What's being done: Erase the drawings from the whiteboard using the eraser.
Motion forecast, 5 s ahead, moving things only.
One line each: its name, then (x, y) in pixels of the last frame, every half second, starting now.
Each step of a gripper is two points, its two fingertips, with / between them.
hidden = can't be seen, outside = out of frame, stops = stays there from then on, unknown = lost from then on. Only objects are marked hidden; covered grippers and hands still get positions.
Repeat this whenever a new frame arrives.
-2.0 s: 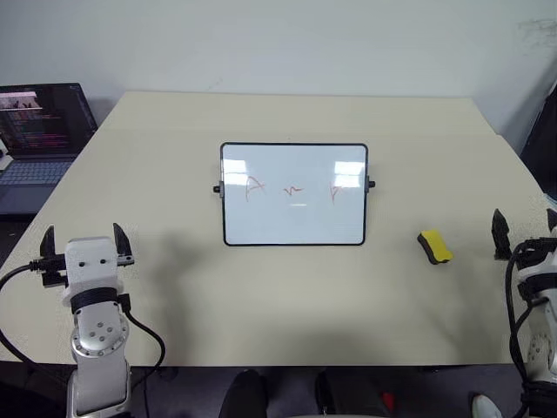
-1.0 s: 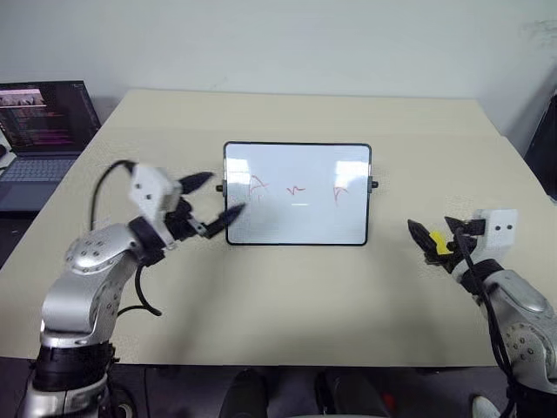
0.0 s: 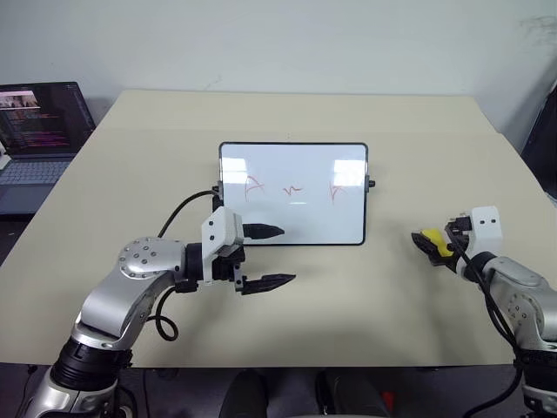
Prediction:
yellow and black eraser: (434, 246) (437, 246) (430, 242) (419, 244) (420, 248) (423, 246) (393, 222) (278, 183) (264, 179) (264, 172) (256, 188)
left gripper: (285, 232)/(296, 276) (281, 237)/(292, 281) (264, 232)/(280, 271) (262, 240)/(280, 280) (278, 238)/(291, 283) (281, 237)/(293, 283) (239, 236)/(262, 271) (205, 219)/(233, 247) (205, 211)/(233, 239) stops
right gripper: (411, 233)/(446, 227) (419, 238)/(443, 233) (414, 232)/(436, 230) (401, 235)/(424, 233) (402, 239)/(426, 235) (406, 237)/(428, 233) (372, 217)/(395, 208) (261, 186)/(275, 169) (253, 185)/(266, 169) (254, 179)/(265, 162) (249, 196)/(257, 179)

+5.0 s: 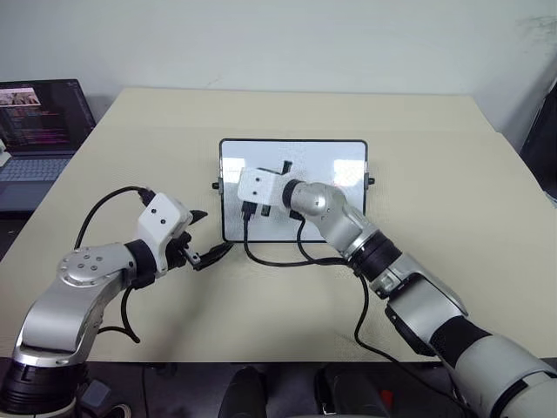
yellow and black eraser: (256, 188) (262, 186) (268, 189) (274, 193) (254, 182) (253, 184) (262, 181) (276, 185) (268, 183) (255, 183) (256, 180)
left gripper: (208, 213)/(234, 243) (213, 214)/(240, 244) (220, 215)/(245, 244) (227, 213)/(252, 244) (220, 210)/(244, 241) (218, 212)/(243, 242) (221, 209)/(246, 240) stops
right gripper: (249, 196)/(257, 179) (256, 194)/(263, 176) (262, 197)/(269, 179) (268, 202)/(274, 184) (248, 191)/(255, 172) (247, 192)/(253, 174) (255, 190)/(262, 172) (269, 193)/(276, 176) (261, 191)/(269, 173) (248, 192)/(255, 174) (249, 189)/(256, 171)

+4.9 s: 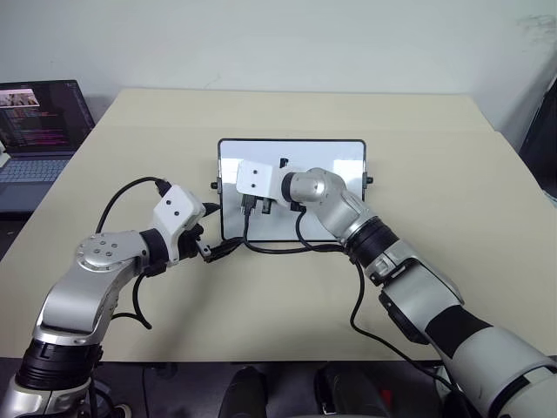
yellow and black eraser: (255, 181) (261, 178) (261, 179) (261, 180) (260, 182) (287, 185) (326, 224) (312, 187) (295, 201) (294, 210) (291, 210)
left gripper: (221, 206)/(245, 238) (222, 207)/(247, 238) (224, 206)/(249, 237) (227, 205)/(252, 236) (229, 205)/(253, 235) (234, 206)/(260, 237) (236, 199)/(260, 229) (232, 199)/(256, 231) (232, 205)/(256, 236) stops
right gripper: (248, 190)/(255, 172) (254, 186)/(261, 168) (253, 187)/(261, 169) (251, 187)/(261, 170) (249, 188)/(260, 172) (266, 187)/(284, 172) (305, 224)/(323, 211) (295, 189)/(312, 176) (282, 206)/(297, 191) (281, 215)/(295, 199) (278, 215)/(292, 199)

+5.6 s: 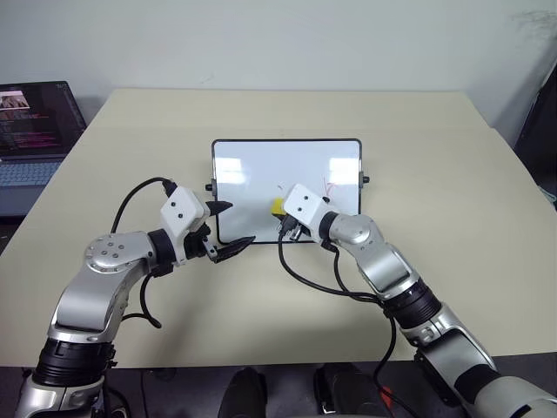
yellow and black eraser: (287, 210) (287, 203) (286, 198) (309, 206) (351, 213) (336, 185) (341, 185) (347, 179) (342, 193) (355, 216) (393, 236)
left gripper: (233, 205)/(256, 237) (233, 205)/(255, 237) (232, 205)/(255, 237) (240, 203)/(261, 235) (265, 198)/(282, 232) (266, 203)/(283, 239) (262, 206)/(279, 242) (262, 207)/(279, 242) (264, 208)/(281, 242) (280, 216)/(295, 254) (324, 225)/(329, 269)
right gripper: (275, 216)/(288, 199) (276, 209)/(289, 193) (275, 204)/(288, 187) (290, 205)/(309, 193) (336, 212)/(353, 201) (324, 187)/(339, 174) (328, 189)/(344, 175) (335, 183)/(350, 169) (331, 198)/(345, 183) (344, 217)/(359, 205) (380, 230)/(401, 224)

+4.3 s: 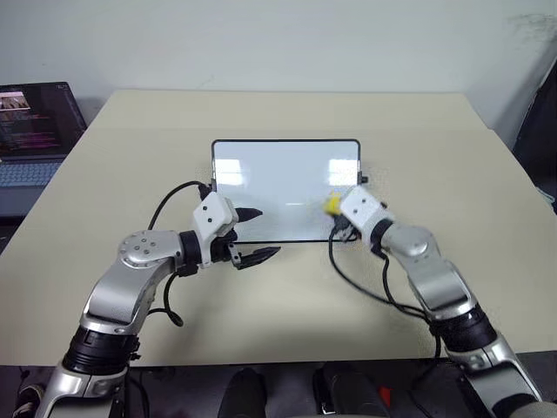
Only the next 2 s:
yellow and black eraser: (340, 208) (378, 228) (401, 241) stops
left gripper: (263, 212)/(281, 247) (306, 221)/(315, 263) (331, 230)/(334, 276) (295, 233)/(308, 270) (230, 233)/(264, 252)
right gripper: (329, 212)/(343, 198) (365, 225)/(384, 217) (387, 233)/(413, 228) (378, 241)/(413, 232) (368, 255)/(409, 243)

